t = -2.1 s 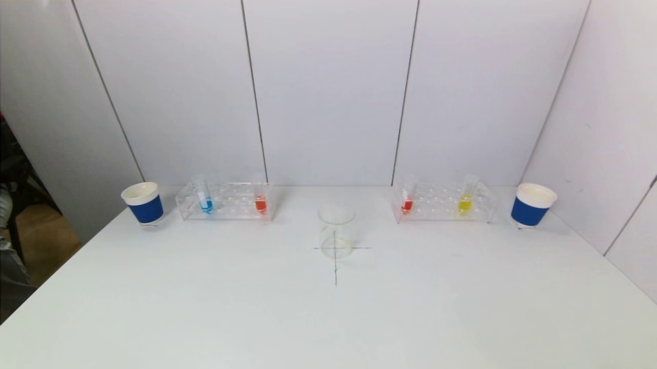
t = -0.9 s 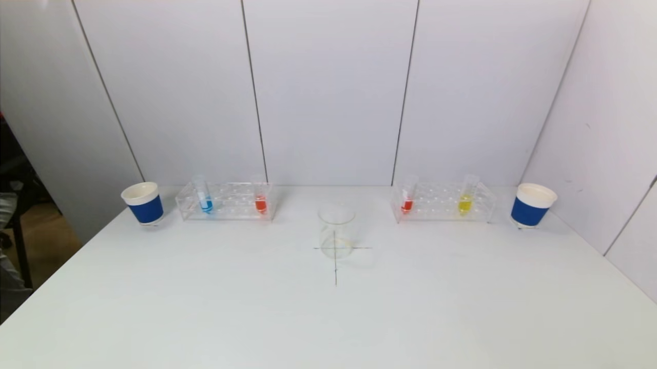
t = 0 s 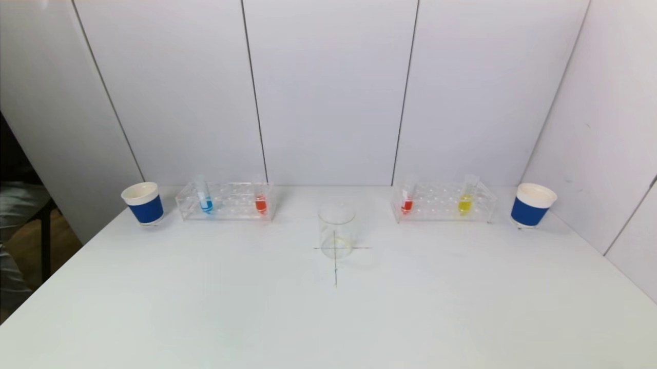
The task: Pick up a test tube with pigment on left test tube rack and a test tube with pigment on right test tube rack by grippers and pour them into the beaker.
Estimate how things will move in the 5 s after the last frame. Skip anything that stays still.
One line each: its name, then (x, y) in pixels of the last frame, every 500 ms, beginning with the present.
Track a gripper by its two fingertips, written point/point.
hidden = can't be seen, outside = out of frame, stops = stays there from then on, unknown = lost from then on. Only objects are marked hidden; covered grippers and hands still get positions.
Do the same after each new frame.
robot's left gripper: outside (30, 168)/(102, 179) (130, 161)/(185, 171) (188, 164)/(235, 172) (218, 176)/(260, 182) (226, 180)/(266, 184) (232, 185)/(270, 189) (232, 183)/(270, 187) (235, 175)/(272, 178) (238, 175)/(274, 178) (239, 178)/(276, 181)

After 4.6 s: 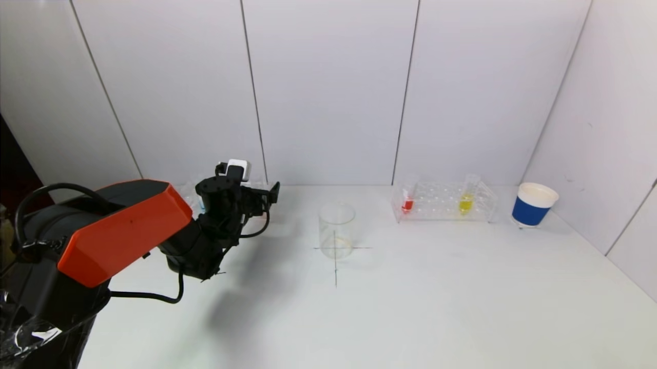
robot's left gripper: (238, 176)/(275, 179) (240, 179)/(276, 182) (240, 177)/(276, 180) (239, 178)/(275, 181) (239, 179)/(275, 182) (240, 177)/(276, 181) (240, 177)/(276, 180) (241, 177)/(276, 181) (241, 178)/(277, 181) (246, 178)/(271, 180) (254, 178)/(263, 179)

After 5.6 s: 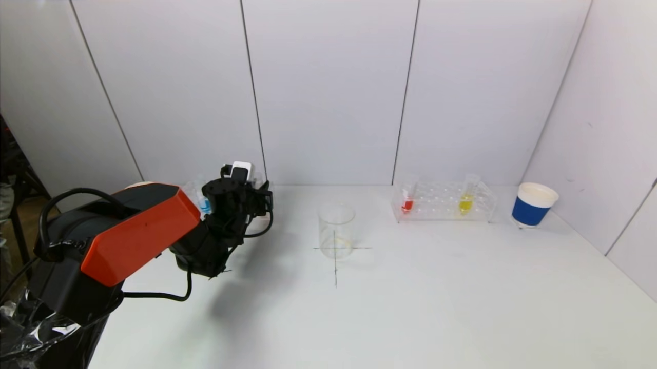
test tube with red pigment: (260, 196) (258, 180) (256, 165) (264, 144) (288, 127) (308, 126) (319, 141) (324, 163) (326, 176) (325, 181) (325, 184)
robot's left gripper: (254, 177)/(263, 178) (251, 169)/(260, 170) (250, 151)/(260, 151) (258, 127)/(269, 128) (290, 102)/(301, 105) (320, 97)/(329, 102) (331, 123)/(336, 133) (337, 151)/(339, 162) (337, 164)/(337, 176) (336, 171)/(334, 181) (336, 171)/(333, 181)

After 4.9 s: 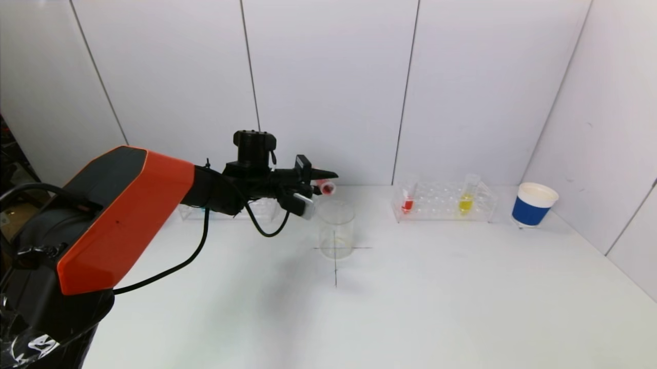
test tube with red pigment: (324, 186) (327, 179) (329, 174) (331, 170) (332, 172) (329, 164) (316, 132) (286, 99) (242, 88) (175, 84) (122, 101)
robot's left gripper: (335, 172)/(333, 182) (339, 169)/(336, 178) (342, 168)/(339, 176) (344, 162)/(340, 169) (344, 163)/(341, 171) (344, 157)/(341, 166) (329, 117)/(331, 129) (292, 82)/(298, 92) (250, 66)/(260, 74) (169, 57)/(183, 59) (109, 87)/(123, 87)

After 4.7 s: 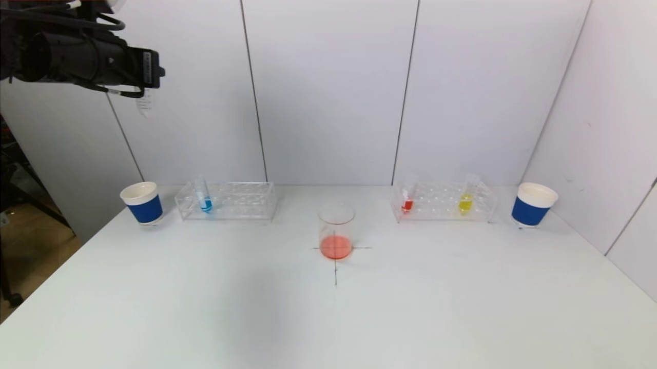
test tube with red pigment: (147, 84) (109, 110) (112, 127) (117, 144) (123, 161) (131, 174) (134, 182) stops
robot's left gripper: (140, 62)/(154, 63) (103, 92)/(117, 92) (97, 105)/(111, 105) (104, 125)/(116, 125) (116, 145)/(127, 145) (125, 158)/(136, 158) (127, 167)/(138, 166) stops

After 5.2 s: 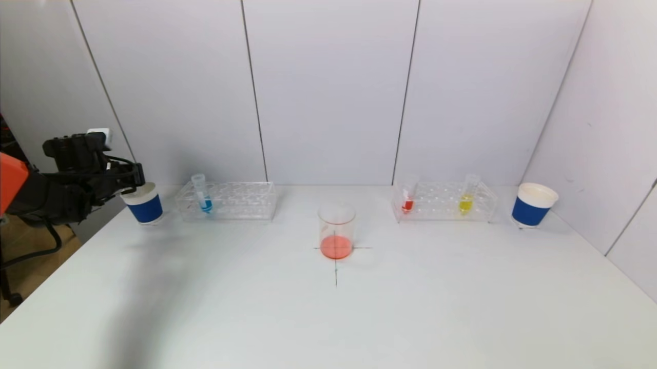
test tube with red pigment: (130, 181) (135, 192) (138, 200) stops
robot's left gripper: (124, 165)/(135, 164) (115, 167)/(147, 165) (108, 165)/(150, 161) (113, 154)/(161, 152) (74, 185)/(137, 186) outside/(71, 264) outside outside outside stops

